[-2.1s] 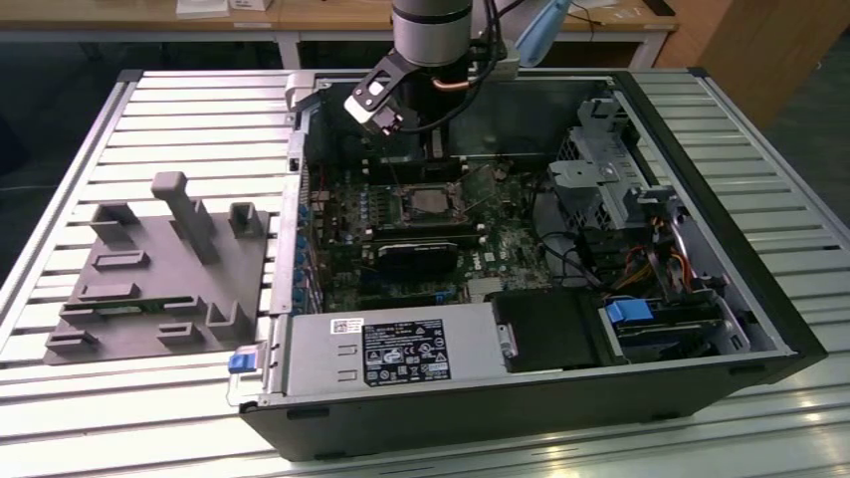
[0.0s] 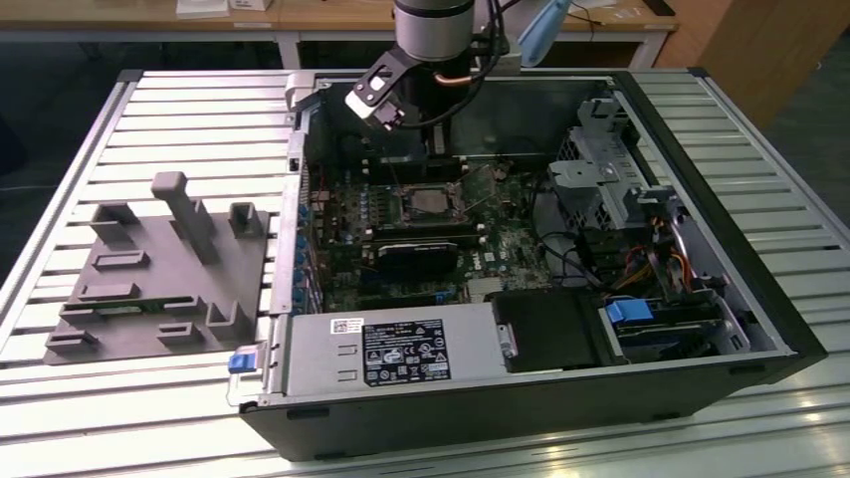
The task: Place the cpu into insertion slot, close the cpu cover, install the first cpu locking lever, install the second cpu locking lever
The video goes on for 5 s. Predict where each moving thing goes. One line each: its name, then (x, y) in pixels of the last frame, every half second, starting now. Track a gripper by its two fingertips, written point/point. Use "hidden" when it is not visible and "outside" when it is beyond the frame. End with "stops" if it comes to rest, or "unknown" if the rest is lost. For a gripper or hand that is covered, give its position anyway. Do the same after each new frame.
gripper: (434, 181)/(434, 181) (440, 181)/(440, 181) (448, 181)/(448, 181) (457, 180)/(457, 180) (467, 180)/(467, 180) (478, 179)/(478, 179) (487, 179)/(487, 179) (495, 178)/(495, 178) (502, 178)/(502, 178) stops

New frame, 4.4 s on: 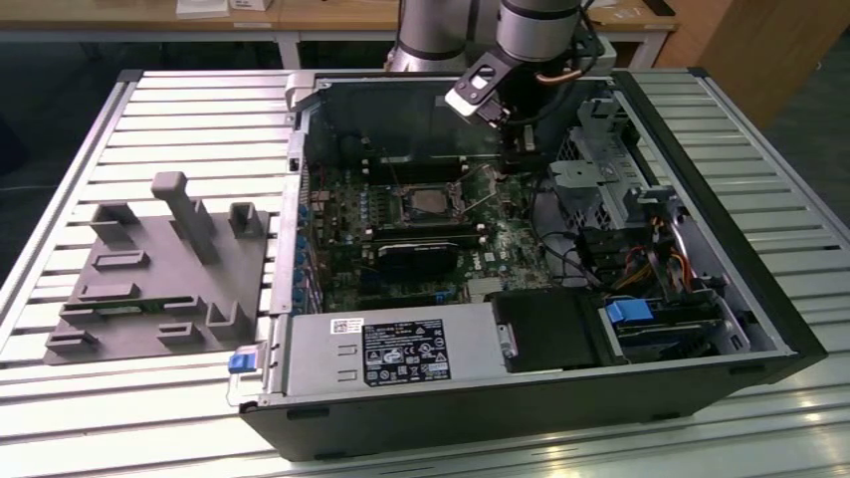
metal cpu socket cover: (474, 189) (474, 189) (474, 189) (474, 189) (474, 188) (471, 186) (469, 185) (467, 184) (462, 184) (458, 183) (455, 183)
gripper: (505, 178)/(505, 178) (507, 181)/(507, 181) (505, 185)/(505, 185) (505, 186)/(505, 186) (499, 187)/(499, 187) (489, 188)/(489, 188) (487, 188)/(487, 188) (482, 188)/(482, 188) (473, 188)/(473, 188) (465, 189)/(464, 188) (459, 189)/(459, 189)

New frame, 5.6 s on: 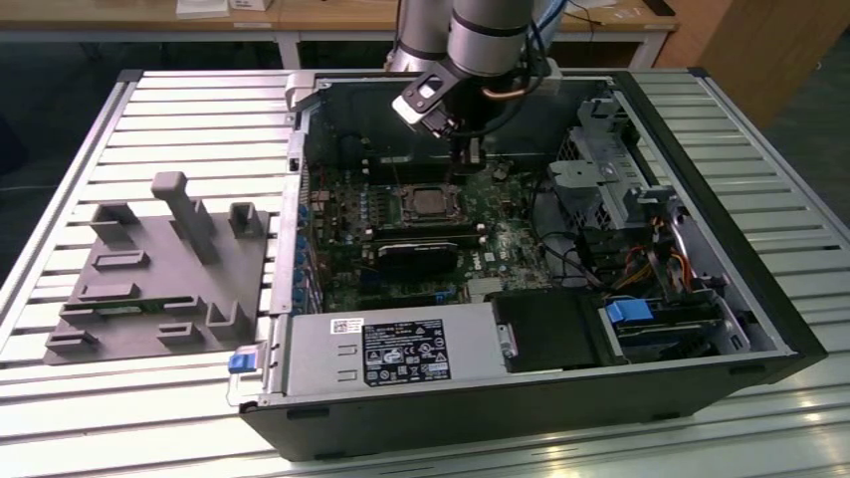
metal cpu socket cover: (450, 183) (445, 185) (440, 189) (433, 197) stops
gripper: (455, 189)/(455, 189) (451, 190)/(451, 190) (440, 192)/(440, 192) (433, 193)/(433, 193) stops

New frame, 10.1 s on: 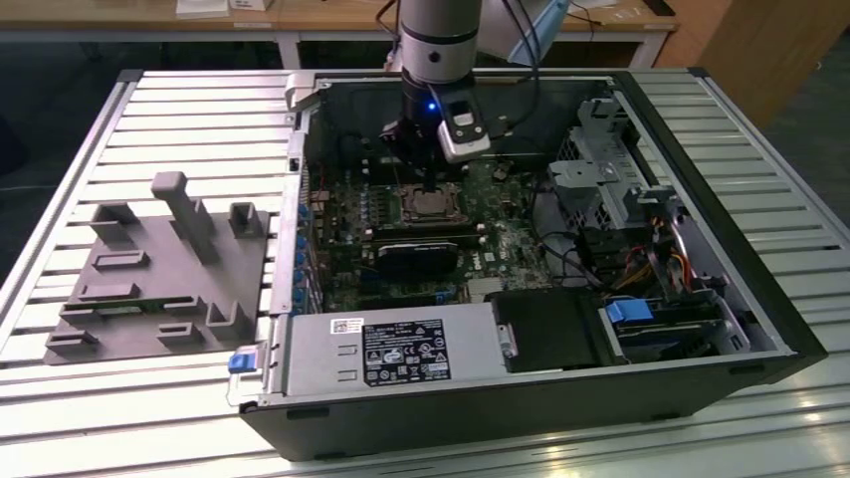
gripper: (430, 194)/(430, 194) (430, 194)/(430, 194) (430, 194)/(429, 194) (430, 192)/(430, 192) (430, 188)/(430, 188) (431, 186)/(430, 186) (431, 186)/(430, 186) (430, 186)/(430, 186) (426, 186)/(426, 186) (419, 186)/(419, 186) (411, 187)/(411, 187)

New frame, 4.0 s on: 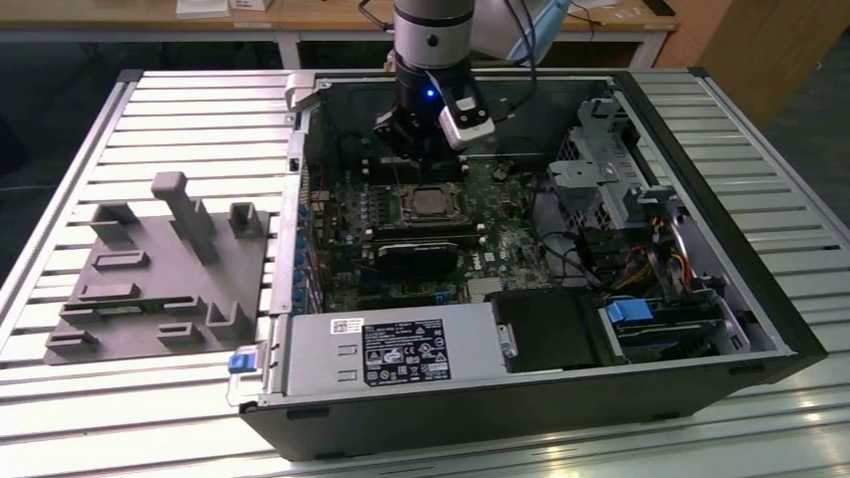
gripper: (426, 186)/(426, 186) (419, 186)/(419, 186) (411, 187)/(411, 187) (405, 187)/(405, 187) (401, 187)/(400, 187) (397, 187)/(396, 187) (390, 187)/(390, 187) (386, 184)/(386, 184) (383, 176)/(383, 176) (381, 168)/(381, 168) (381, 166)/(380, 166)

